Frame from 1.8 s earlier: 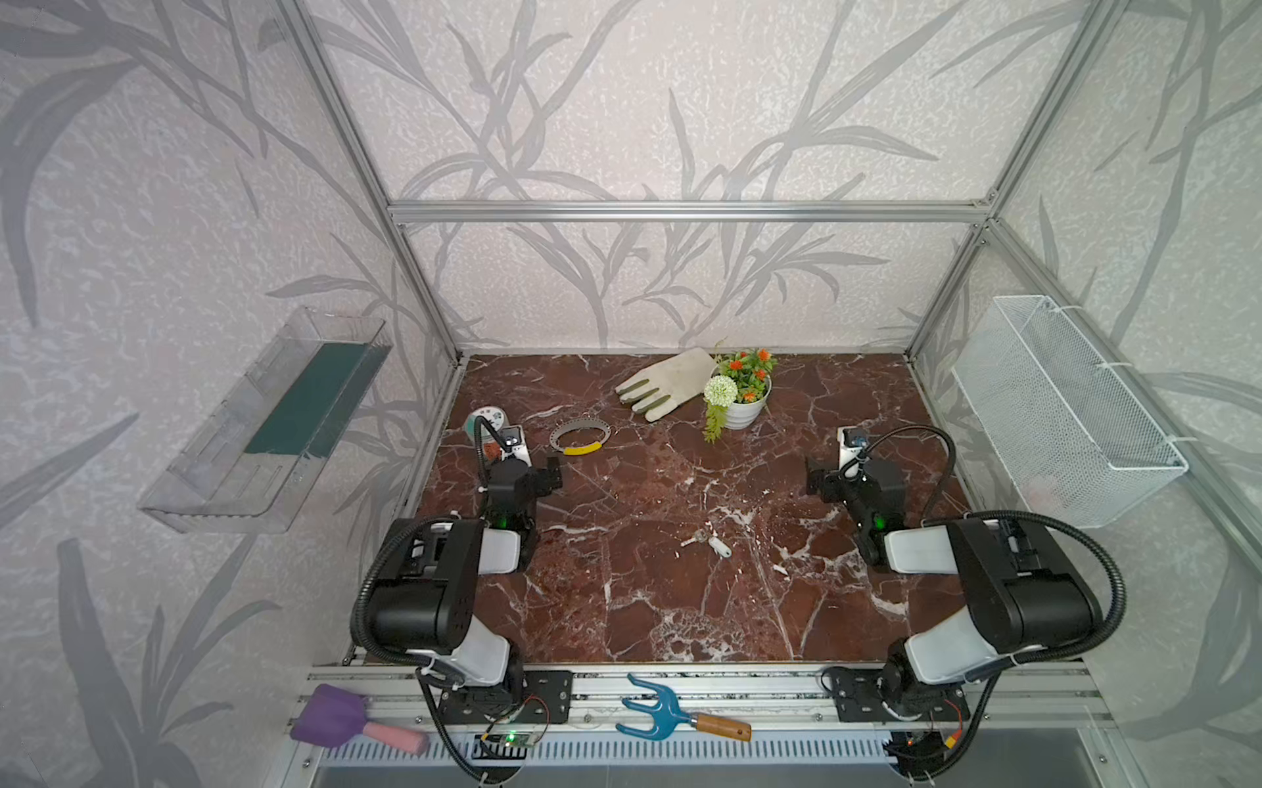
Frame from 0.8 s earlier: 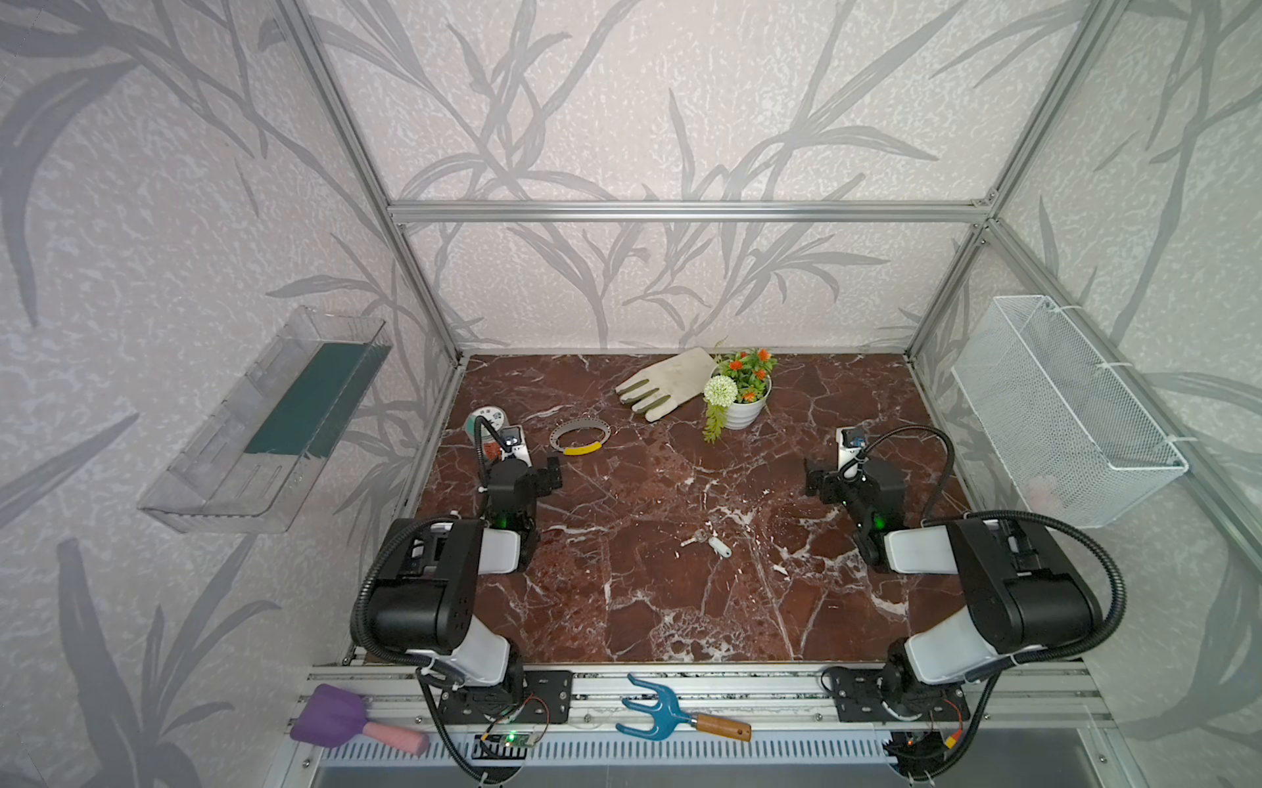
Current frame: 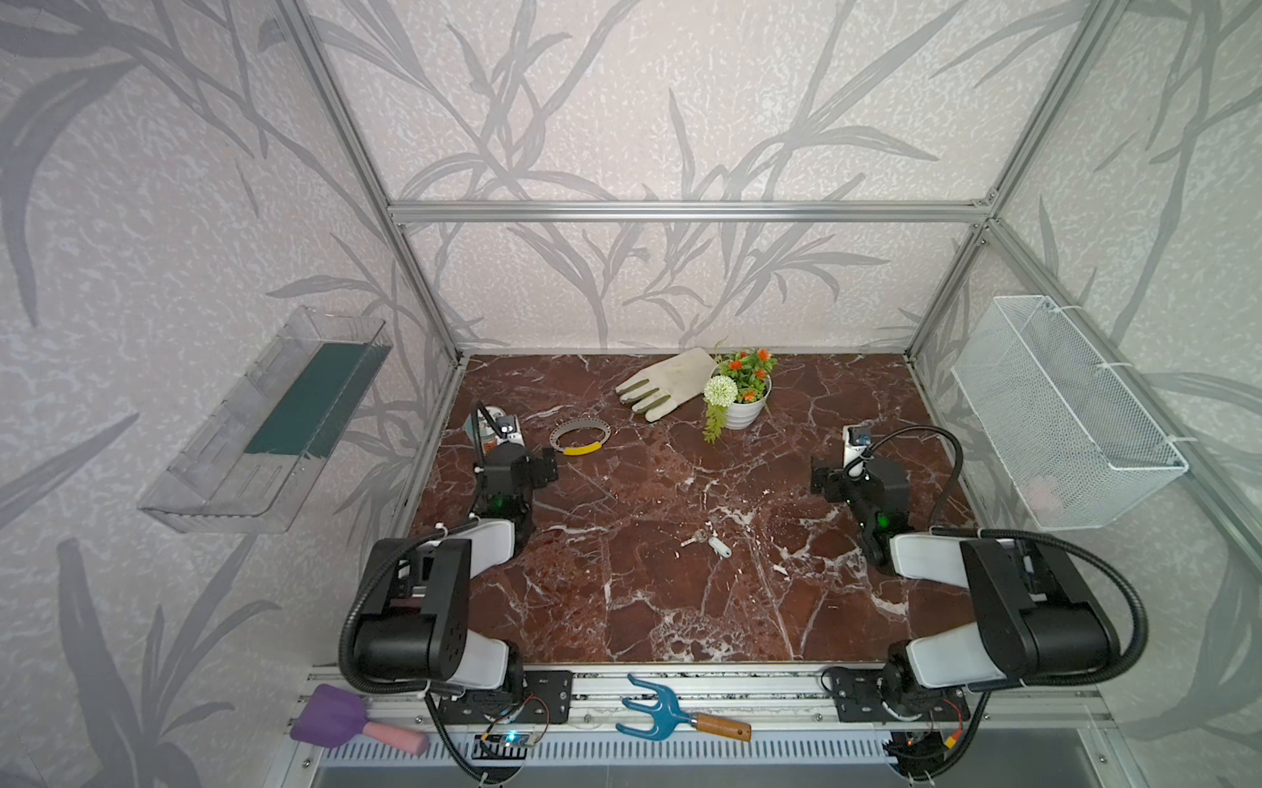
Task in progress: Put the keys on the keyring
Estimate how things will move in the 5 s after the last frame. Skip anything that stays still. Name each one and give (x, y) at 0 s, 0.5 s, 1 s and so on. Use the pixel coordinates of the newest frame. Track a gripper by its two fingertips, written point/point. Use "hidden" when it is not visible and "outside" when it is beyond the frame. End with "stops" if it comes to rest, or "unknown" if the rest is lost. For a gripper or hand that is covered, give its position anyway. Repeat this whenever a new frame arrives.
large metal keyring with yellow sleeve: (580, 435) (580, 435) (580, 435) (580, 435) (580, 435) (580, 435) (598, 460) (605, 497) (605, 514) stops
robot's left gripper: (494, 452)/(541, 445) (487, 436)/(532, 412) (519, 461)/(561, 440) (556, 465)/(590, 453) (593, 433)/(615, 427) (602, 430)/(624, 425) (625, 459)/(643, 455) (615, 521)/(636, 518) (603, 527)/(625, 526) (598, 543)/(609, 535) (599, 547)/(608, 536)
robot's right gripper: (814, 455)/(861, 452) (844, 418)/(889, 431) (815, 436)/(850, 451) (769, 465)/(805, 469) (759, 472)/(799, 471) (762, 474)/(803, 472) (756, 474)/(796, 471) (721, 480)/(758, 474) (706, 475)/(742, 468) stops

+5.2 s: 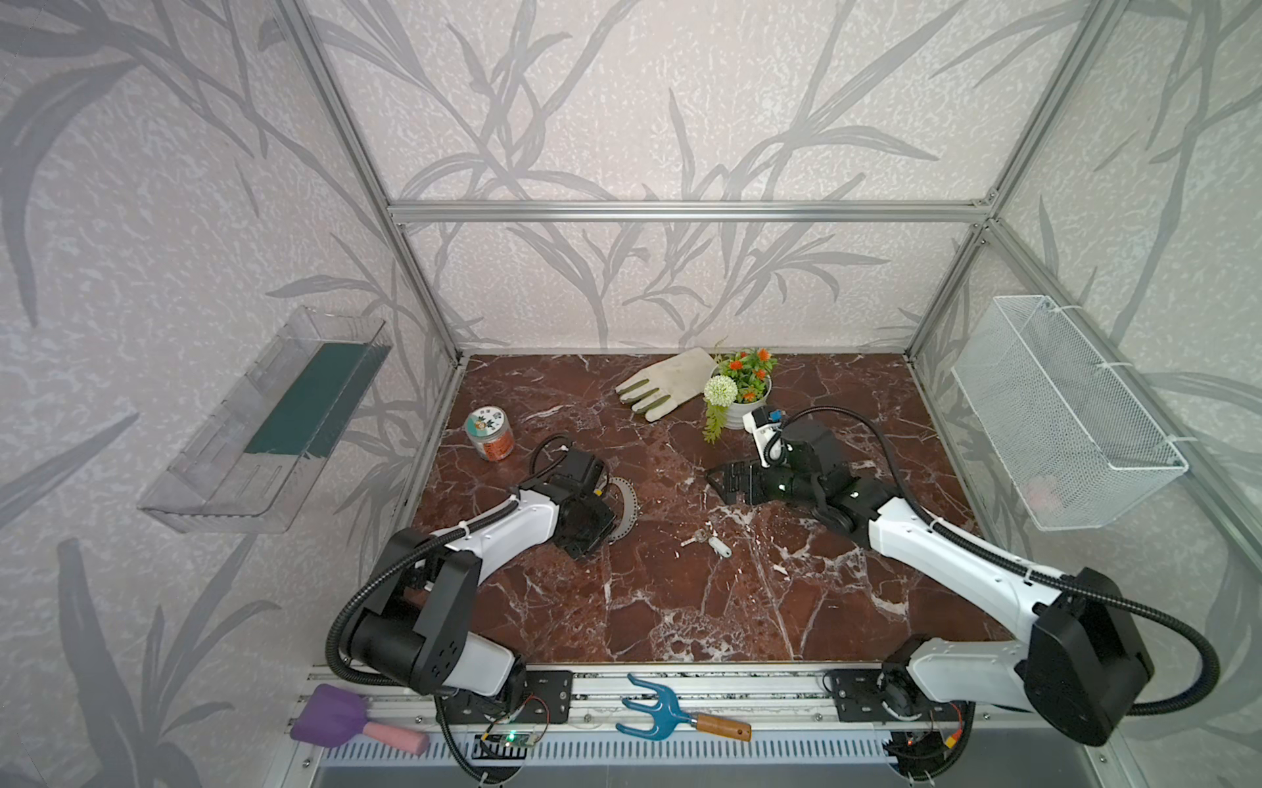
large metal keyring with yellow sleeve: (609, 510) (609, 510) (635, 520) (623, 506) (635, 479) (640, 449) (654, 457) (660, 467) stops
robot's left gripper: (604, 542)/(613, 532) (608, 544)/(615, 535) (604, 534)/(605, 534) (600, 482)/(600, 482) (613, 439)/(614, 439) (641, 423)/(641, 423) (654, 426)/(654, 426) (656, 429)/(656, 429) (655, 429)/(655, 429) (653, 427)/(653, 427) (655, 422)/(663, 424)
robot's right gripper: (705, 474)/(741, 466) (705, 474)/(741, 467) (705, 474)/(741, 466) (705, 473)/(741, 464) (702, 451)/(739, 441) (695, 441)/(714, 429) (670, 444)/(679, 432) (663, 453)/(667, 446) stops

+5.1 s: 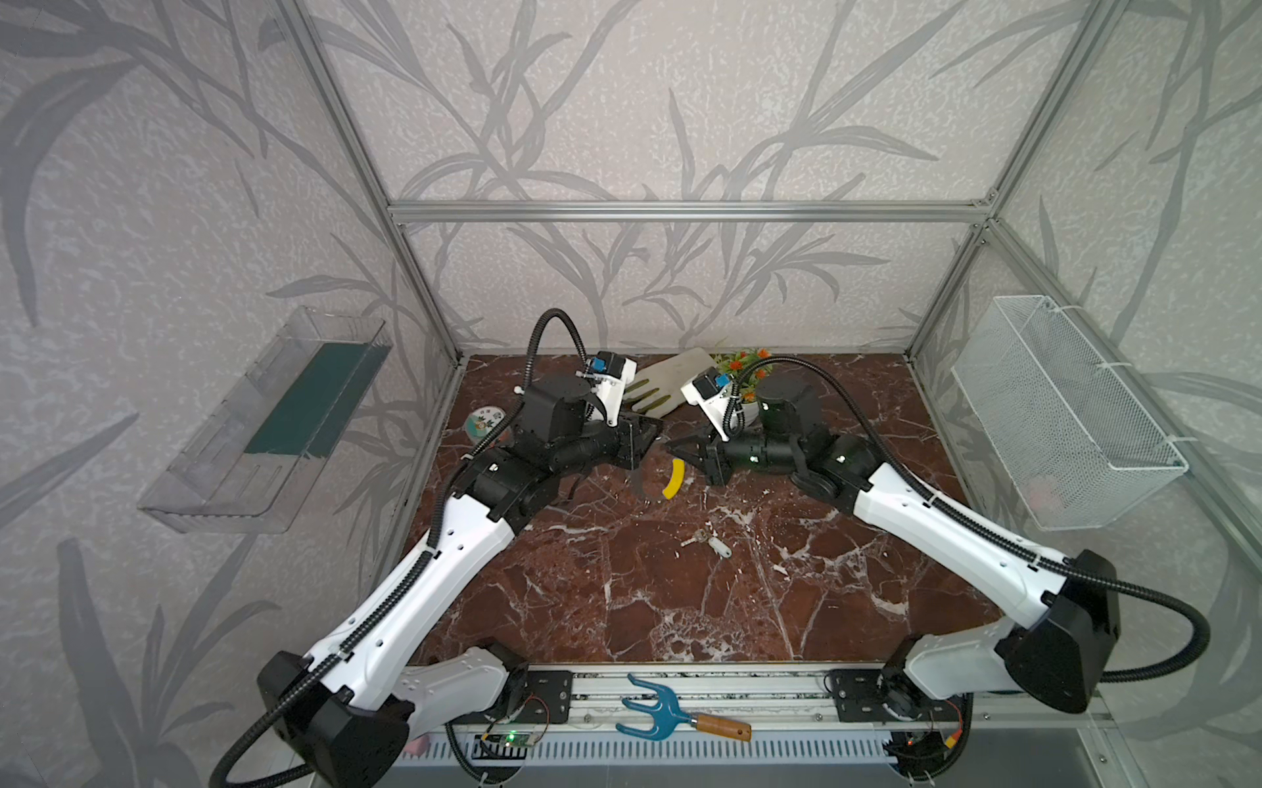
large metal keyring with yellow sleeve: (659, 473) (667, 468) (676, 473) (685, 477) (688, 479) (687, 481) (681, 483) (676, 484) (678, 470) (682, 452) (687, 445)
robot's left gripper: (653, 421)/(663, 424) (641, 416)/(653, 416) (648, 437)/(660, 433) (660, 454)/(670, 449) (670, 455)/(677, 452) (669, 459)/(670, 458) (665, 456)/(665, 456) (666, 451)/(666, 451) (669, 430)/(669, 430) (679, 402)/(680, 402) (683, 402)/(683, 402)
robot's right gripper: (667, 446)/(667, 446) (675, 446)/(675, 446) (675, 464)/(675, 464) (678, 467)/(678, 467) (678, 470)/(678, 470) (678, 473)/(678, 473) (675, 471)/(675, 471) (671, 473)/(671, 473) (688, 443)/(696, 435) (704, 399)/(708, 396) (691, 398)/(692, 397)

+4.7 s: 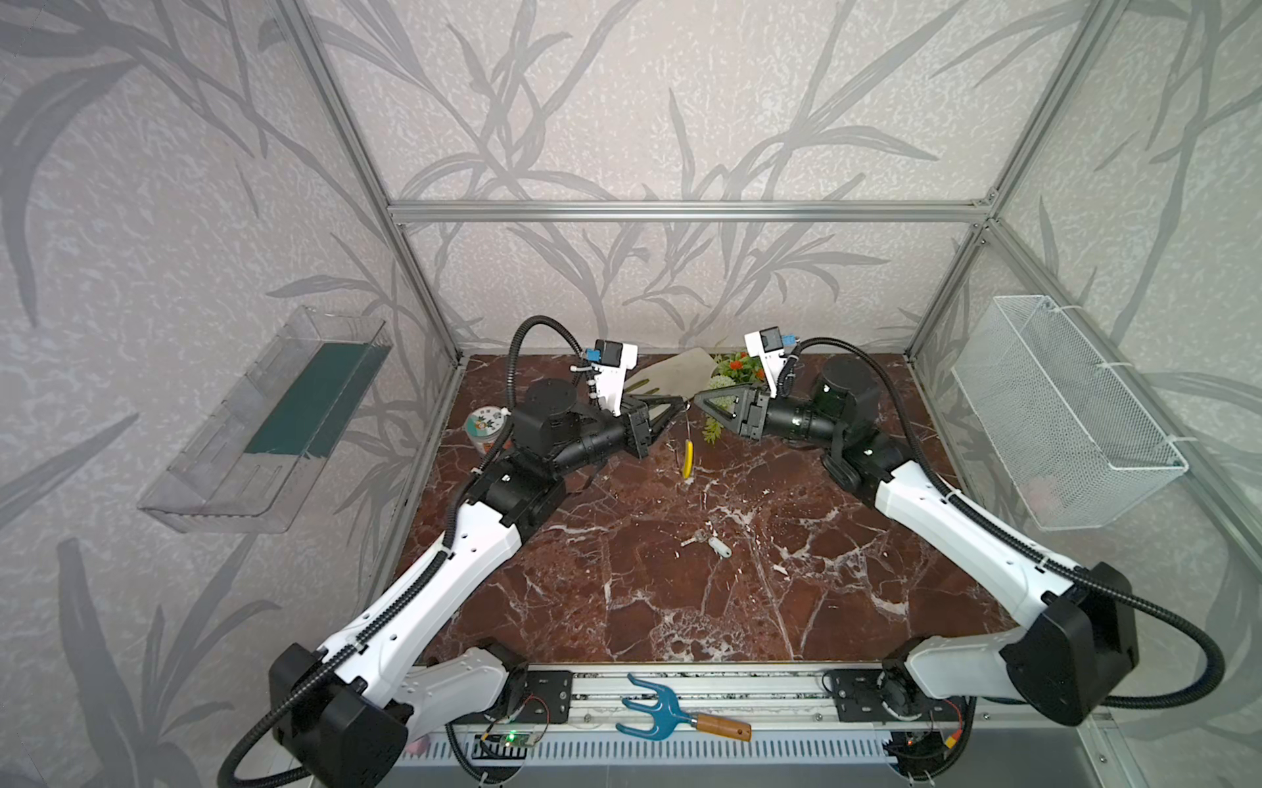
large metal keyring with yellow sleeve: (686, 445) (688, 445) (689, 445) (682, 453) (683, 454) (696, 463) (696, 468) (697, 471) (696, 460) (688, 463) (681, 447)
robot's left gripper: (681, 401)/(681, 401) (683, 402)/(683, 402) (682, 401)/(682, 401) (670, 403)/(680, 405) (670, 419)/(677, 421) (682, 429)/(687, 430) (688, 430)/(690, 430) (689, 432)/(690, 432) (687, 432)/(687, 432) (676, 427)/(676, 427) (668, 419)/(668, 419)
robot's right gripper: (695, 399)/(698, 397) (687, 401)/(687, 400) (687, 400)/(687, 400) (689, 410)/(689, 410) (698, 414)/(698, 414) (695, 429)/(695, 429) (694, 429)/(694, 429) (693, 426)/(693, 426) (708, 421)/(713, 412) (715, 436)/(722, 430) (715, 481)/(727, 476)

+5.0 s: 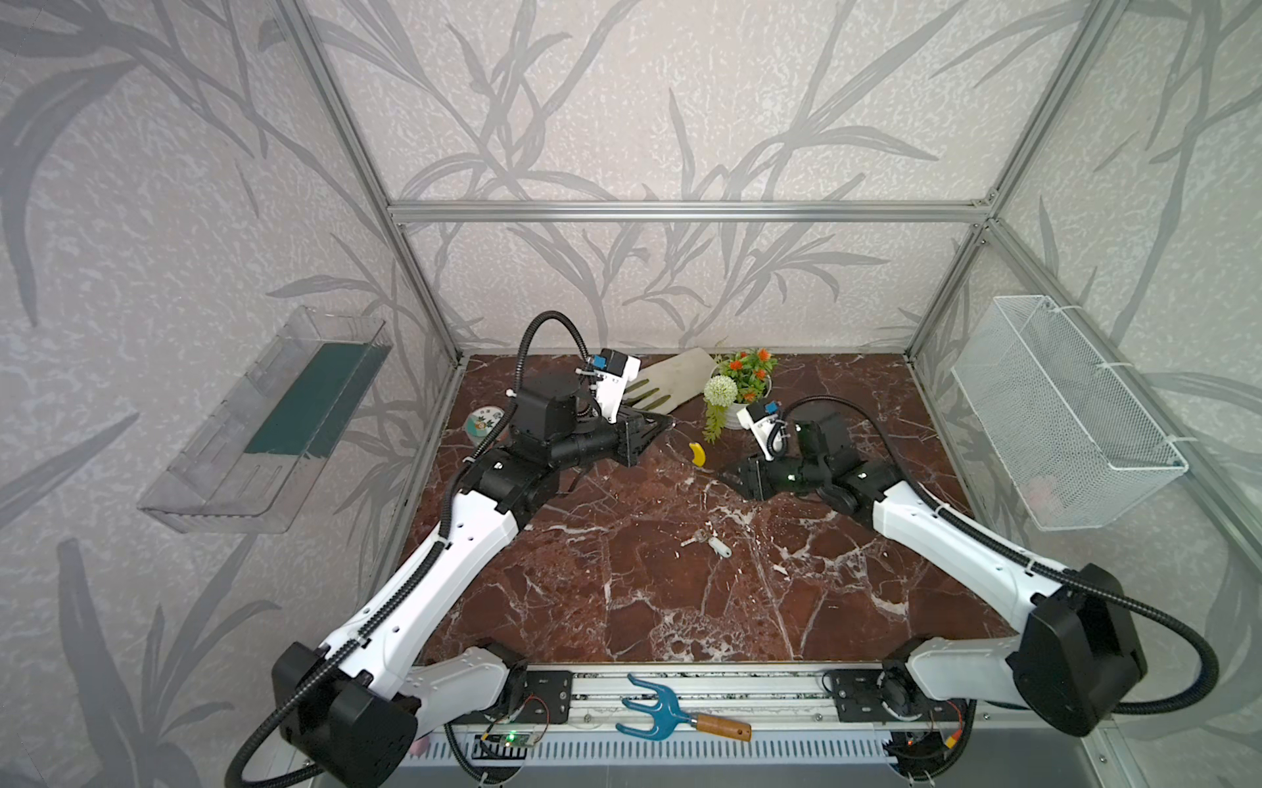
large metal keyring with yellow sleeve: (682, 445) (668, 467) (666, 473) (666, 467) (661, 477) (663, 479) (658, 487) stops
key with pale blue tag: (716, 544) (716, 544) (716, 544) (714, 546) (720, 528) (745, 548) (752, 565) (752, 572) (746, 574) stops
robot's left gripper: (669, 420)/(669, 420) (658, 426)/(658, 426) (655, 434)/(656, 434) (654, 435)/(654, 435) (651, 440)/(652, 440) (650, 445)/(650, 445) (647, 452)/(647, 452) stops
robot's right gripper: (715, 475)/(727, 470) (706, 534)/(718, 529) (705, 535)/(712, 533) (706, 533)/(706, 533) (718, 516)/(718, 516) (746, 537)/(746, 537) (760, 564)/(760, 564) (755, 574)/(755, 574) (740, 565)/(740, 565) (736, 562)/(736, 562) (729, 551)/(742, 548)

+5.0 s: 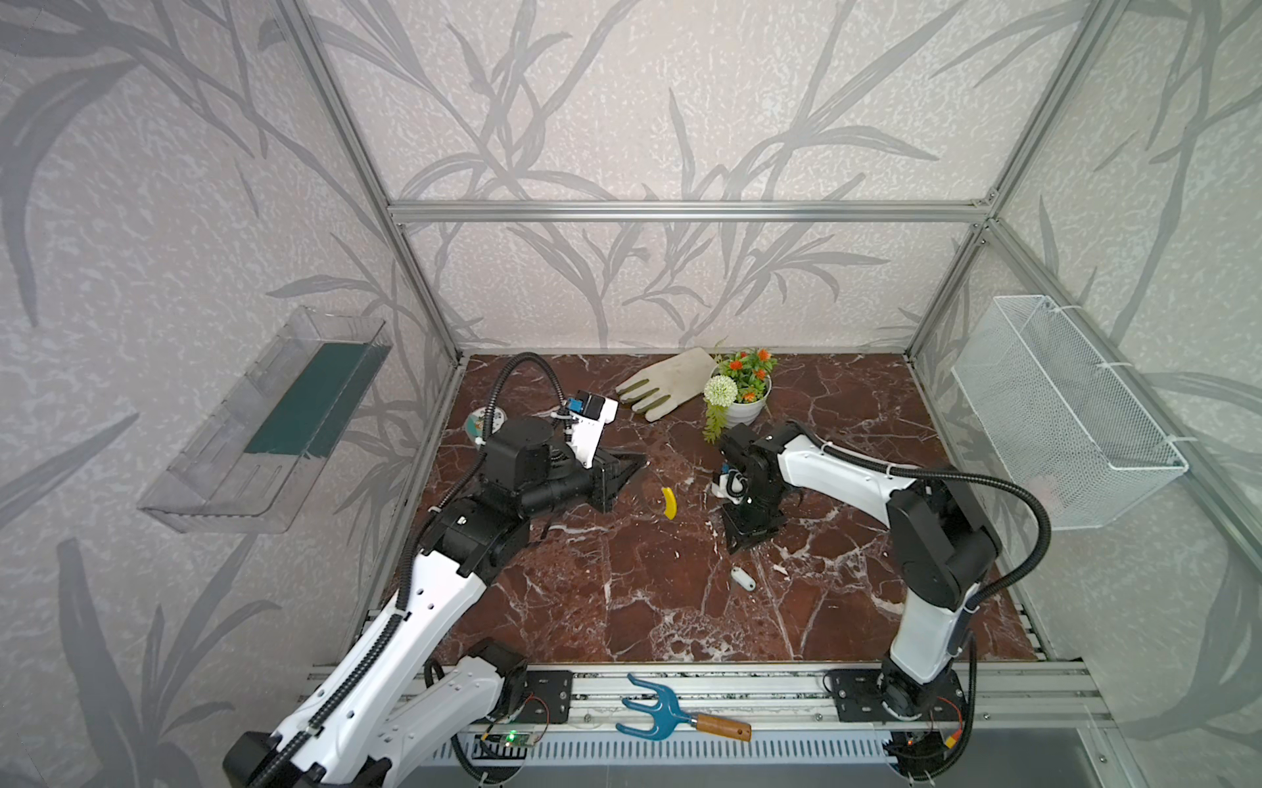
key with pale blue tag: (741, 575) (741, 575) (740, 575) (739, 576) (739, 577) (736, 579) (735, 581) (735, 578) (729, 547) (722, 506) (720, 465)
robot's right gripper: (729, 551)/(742, 548) (738, 567)/(749, 568) (732, 561)/(739, 563) (731, 564)/(738, 565) (732, 566)/(738, 567) (730, 568)/(736, 569) (731, 570)/(734, 570) (732, 568)/(732, 568) (732, 556)/(732, 556) (726, 497)/(726, 497) (722, 456)/(722, 456)

